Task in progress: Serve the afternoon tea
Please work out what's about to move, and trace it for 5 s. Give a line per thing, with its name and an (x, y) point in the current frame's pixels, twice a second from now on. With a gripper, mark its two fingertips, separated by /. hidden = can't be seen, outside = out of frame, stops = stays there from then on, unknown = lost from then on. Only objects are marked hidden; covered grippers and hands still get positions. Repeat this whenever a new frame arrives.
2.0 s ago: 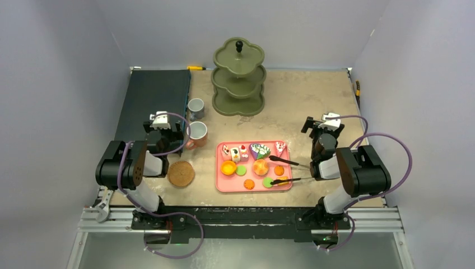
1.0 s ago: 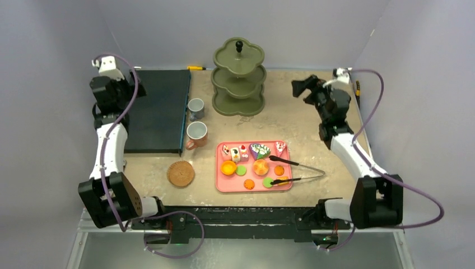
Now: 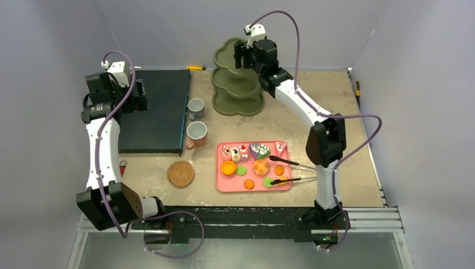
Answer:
green three-tier stand: (238, 80) (238, 80) (236, 84) (235, 89) (241, 90) (250, 90) stops
robot's left gripper: (124, 104)/(148, 102) (119, 103)/(145, 102) (123, 104)/(148, 105) (127, 105)/(152, 110) (148, 105)/(170, 116) (153, 108)/(174, 121) (181, 114)/(195, 134) (212, 131)/(215, 155) (213, 128)/(218, 151) (218, 137)/(221, 161) (225, 158)/(225, 179)
robot's right gripper: (234, 55)/(251, 50) (237, 50)/(241, 49) (234, 56)/(237, 56) (235, 60)/(238, 59) (239, 62)/(242, 61) (252, 60)/(255, 59) (251, 67)/(272, 63) (276, 128)/(295, 130) (290, 149)/(305, 160) (292, 161)/(302, 172) (292, 155)/(300, 166)

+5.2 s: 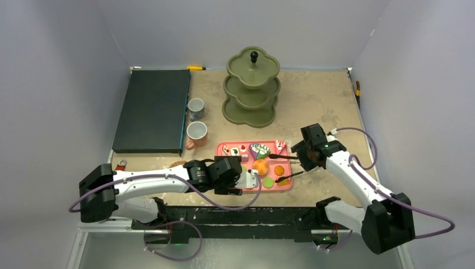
pink serving tray: (254, 166) (256, 164) (257, 163) (259, 161) (261, 151) (260, 144) stops
black-tipped metal tongs: (296, 165) (301, 160) (305, 154) (309, 149) (313, 145) (313, 143) (299, 128) (273, 103) (251, 81) (253, 79) (254, 77)
pink triangular cake slice: (280, 146) (282, 145) (284, 144) (286, 143) (287, 134) (284, 127) (282, 124) stops
green triangular cake slice: (263, 152) (265, 150) (267, 148) (269, 146) (270, 137) (269, 130) stops
small berry-topped pink cake: (243, 152) (245, 150) (247, 148) (249, 146) (251, 137) (250, 131) stops
robot's left gripper: (227, 162)/(227, 183) (232, 171)/(231, 192) (232, 183)/(231, 192) (235, 183)/(235, 183) (239, 174)/(239, 175) (239, 162)/(239, 162) (236, 161)/(239, 181) (239, 117)/(249, 142) (240, 117)/(248, 139) (247, 119)/(249, 138) (247, 118)/(247, 120)
robot's right gripper: (294, 152)/(301, 163) (295, 155)/(298, 161) (301, 150)/(301, 150) (310, 138)/(310, 138) (315, 132)/(315, 132) (315, 129)/(315, 129) (308, 119)/(308, 119) (272, 93)/(272, 93) (250, 85)/(250, 85) (254, 82)/(254, 82) (251, 85)/(251, 85)

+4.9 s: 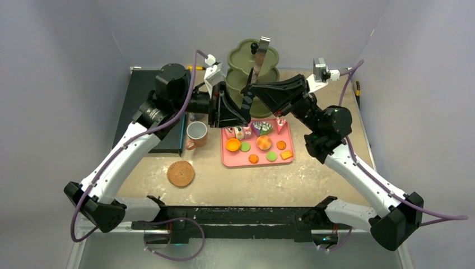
black-tipped metal tongs: (254, 77) (252, 76) (246, 90) (245, 102) stops
robot's left gripper: (248, 118)/(248, 122) (245, 119)/(245, 120) (233, 129)/(233, 130) (231, 142)/(231, 144) (234, 137)/(233, 139) stops
robot's right gripper: (251, 85)/(251, 85) (241, 91)/(243, 85) (252, 110)/(258, 89) (251, 109)/(251, 83) (242, 114)/(241, 88) (238, 116)/(238, 90) (252, 122)/(250, 92) (248, 113)/(250, 86) (241, 114)/(241, 89) (235, 119)/(233, 94) (236, 119)/(233, 96)

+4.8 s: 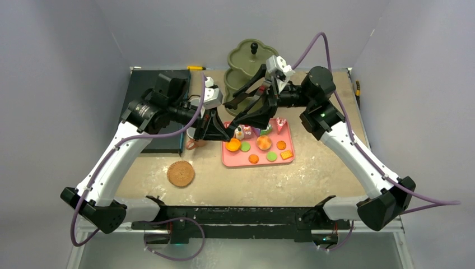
black-tipped metal tongs: (246, 101) (245, 102) (243, 105) (251, 110) (263, 115) (275, 120) (281, 121) (281, 121) (282, 122) (283, 123) (282, 109)
pink triangular cake slice: (281, 125) (281, 125) (281, 125) hidden hidden hidden hidden hidden hidden hidden (277, 98)
robot's left gripper: (231, 137)/(231, 138) (231, 135)/(231, 137) (231, 127)/(231, 134) (208, 89)/(222, 114) (180, 88)/(202, 105) (179, 93)/(200, 109) stops
robot's right gripper: (236, 120)/(233, 96) (234, 116)/(231, 97) (234, 115)/(233, 101) (239, 104)/(244, 90) (250, 113)/(259, 107) (267, 111)/(278, 108) (275, 112)/(289, 111) (274, 112)/(287, 112) (278, 111)/(291, 112) (278, 117)/(288, 117) (279, 101)/(288, 101)

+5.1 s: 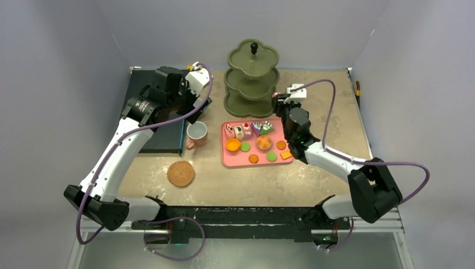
black-tipped metal tongs: (281, 106) (275, 90) (275, 85) (272, 84) (272, 85) (276, 88) (273, 110) (271, 127) (272, 128) (272, 123) (272, 119)
pink triangular cake slice: (277, 98) (270, 83) (271, 77) (269, 75) (269, 76) stops
green triangular cake slice: (267, 129) (267, 129) (267, 129) (267, 129) (267, 129) (267, 129) (267, 129) (267, 129) (267, 126) (266, 120) (266, 114)
robot's right gripper: (278, 95)/(287, 95) (271, 81)/(280, 79) (268, 75)/(277, 73) (266, 74)/(275, 72) (265, 75)/(277, 73) (269, 79)/(281, 77) (267, 109)/(279, 108) (268, 120)/(279, 120) (271, 120)/(281, 121) (268, 119)/(279, 120) (270, 118)/(278, 118)

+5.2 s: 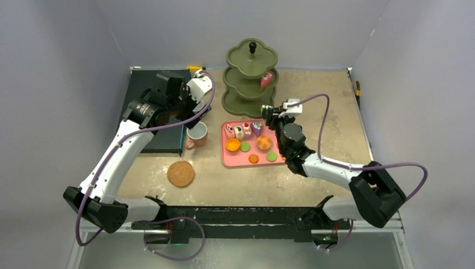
black-tipped metal tongs: (272, 117) (265, 100) (260, 89) (260, 88) (258, 99) (256, 122) (254, 133) (253, 134) (252, 132) (250, 128) (249, 126)
green triangular cake slice: (266, 111) (260, 96) (255, 86) stops
robot's right gripper: (269, 107)/(278, 107) (256, 85)/(264, 84) (258, 77)/(267, 76) (255, 78)/(266, 77) (256, 87)/(268, 84) (247, 114)/(258, 110) (247, 127)/(257, 122) (246, 127)/(255, 123) (248, 126)/(257, 122) (243, 120)/(253, 116) (246, 114)/(252, 111)

